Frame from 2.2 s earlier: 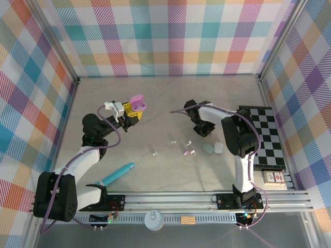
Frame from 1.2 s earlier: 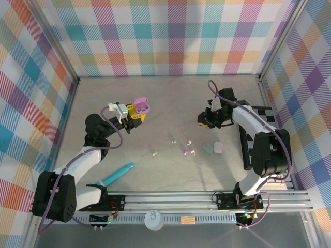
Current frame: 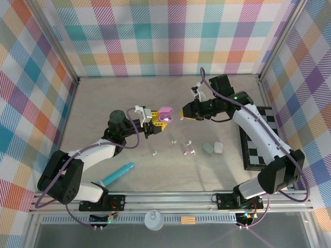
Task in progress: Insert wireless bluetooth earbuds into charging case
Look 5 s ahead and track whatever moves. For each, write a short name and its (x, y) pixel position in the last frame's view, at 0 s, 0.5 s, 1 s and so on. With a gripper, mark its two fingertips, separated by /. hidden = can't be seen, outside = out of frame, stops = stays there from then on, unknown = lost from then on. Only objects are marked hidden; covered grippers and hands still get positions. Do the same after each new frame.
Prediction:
pink charging case: (165, 115) (172, 117) (172, 117) (173, 116) (169, 113) (162, 107) (155, 104) (155, 105) (152, 104) (149, 102) (147, 102)
pink earbud: (182, 118) (177, 118) (176, 118) (176, 119) (172, 116) (165, 110) (158, 106) (158, 107) (155, 106) (152, 104) (151, 104)
robot's left gripper: (165, 117)/(167, 123) (171, 119)/(173, 125) (173, 117)/(174, 123) (173, 117)/(175, 123) (173, 116)/(174, 122) (161, 108)/(164, 114) (154, 105)/(157, 111) (154, 106)/(157, 112) (152, 105)/(155, 111) (147, 103)/(150, 109) (147, 103)/(150, 109)
robot's right gripper: (183, 113)/(185, 114) (178, 112)/(181, 113) (178, 114)/(180, 114) (178, 114)/(181, 114) (180, 114)/(187, 112) (196, 132)/(204, 134) (183, 150)/(191, 152) (181, 147)/(187, 149) (182, 146)/(189, 147) (181, 150)/(187, 148) (183, 149)/(188, 148)

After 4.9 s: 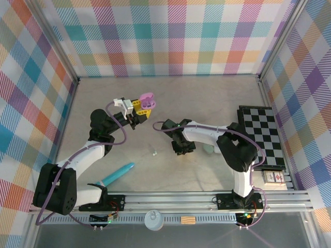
pink charging case: (147, 102) (147, 102) (147, 102) (147, 102) (149, 103) (160, 108) (162, 108) stops
pink earbud: (151, 104) (151, 104) (151, 104) (151, 104) (153, 105) (163, 110) hidden hidden hidden hidden hidden
pink earbud: hidden hidden (183, 150) (183, 150) hidden hidden hidden (162, 112) stops
robot's left gripper: (147, 103)/(150, 109) (147, 103)/(150, 109) (147, 103)/(150, 109) (147, 103)/(150, 109) (147, 104)/(150, 110) (159, 109)/(162, 115) (164, 109)/(167, 115) stops
robot's right gripper: (183, 150)/(188, 148) (180, 147)/(185, 145) (179, 146)/(185, 144) (180, 145)/(183, 144) (184, 135)/(187, 134) (186, 119)/(188, 119) (166, 102)/(168, 102) (160, 103)/(162, 103) (160, 101)/(165, 101) (162, 101)/(167, 101) (164, 102)/(170, 100)

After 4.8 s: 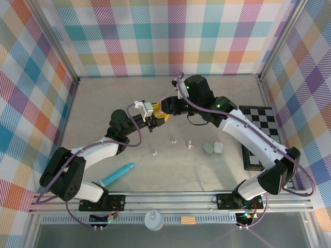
robot's right gripper: (163, 102)/(169, 101) (164, 101)/(170, 97) (159, 106)/(164, 103) (158, 108)/(163, 104) (160, 106)/(166, 103) (161, 105)/(168, 102) (164, 103)/(169, 100) (165, 102)/(169, 100) (164, 102)/(167, 100) (162, 103)/(166, 101) (166, 96)/(176, 92)

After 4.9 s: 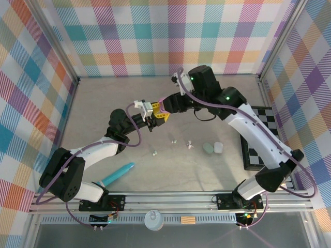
pink charging case: (164, 106) (165, 107) (165, 109) (163, 106) (163, 106) (186, 106) (187, 110) stops
robot's left gripper: (166, 107)/(169, 113) (165, 108)/(168, 114) (165, 108)/(168, 114) (164, 105)/(167, 112) (163, 103)/(168, 113) (160, 111)/(169, 127) (161, 118)/(169, 134) (159, 118)/(169, 133) (156, 114)/(166, 128) (154, 112)/(165, 126) (153, 112)/(164, 126)
robot's right gripper: (165, 101)/(173, 97) (164, 90)/(176, 87) (171, 103)/(182, 101) (166, 104)/(171, 108) (167, 103)/(168, 105) (188, 103)/(190, 106) (186, 105)/(189, 107) (190, 104)/(199, 108) (203, 117)/(216, 114) (204, 147)/(214, 141) (208, 151)/(216, 146)

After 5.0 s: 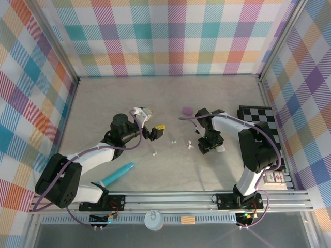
mint green charging case: hidden hidden hidden (179, 130) (178, 134) (176, 138) (174, 140) (174, 138) (175, 137) (175, 136) (175, 131)
robot's left gripper: (153, 112)/(164, 126) (153, 112)/(164, 126) (153, 117)/(165, 126) (156, 124)/(168, 128) (170, 127)/(174, 141) (175, 135)/(173, 146) (174, 137)/(172, 147) (174, 137)/(173, 143) (174, 137)/(174, 142) (175, 135)/(174, 141) (175, 129)/(175, 135)
robot's right gripper: (208, 151)/(216, 146) (207, 147)/(213, 143) (195, 134)/(200, 130) (183, 134)/(187, 129) (180, 139)/(182, 134) (179, 141)/(181, 136) (178, 142)/(179, 137) (177, 143)/(179, 137) (178, 142)/(179, 136) (181, 139)/(184, 129) (190, 118)/(198, 119)

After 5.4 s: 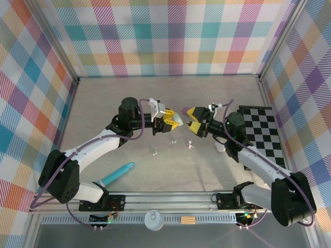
mint green charging case: (176, 120) (177, 113) (177, 109) (177, 109) (178, 111) (178, 109) (178, 109) stops
robot's left gripper: (176, 117)/(177, 123) (177, 109)/(178, 115) (177, 106)/(179, 113) (176, 106)/(178, 113) (174, 106)/(178, 118) (174, 108)/(181, 127) (174, 105)/(180, 118) (175, 105)/(180, 115) stops
robot's right gripper: (190, 110)/(189, 119) (182, 105)/(179, 114) (183, 103)/(179, 110) (183, 104)/(181, 108) (182, 106)/(181, 109) (182, 105)/(182, 107) (181, 104)/(181, 106) stops

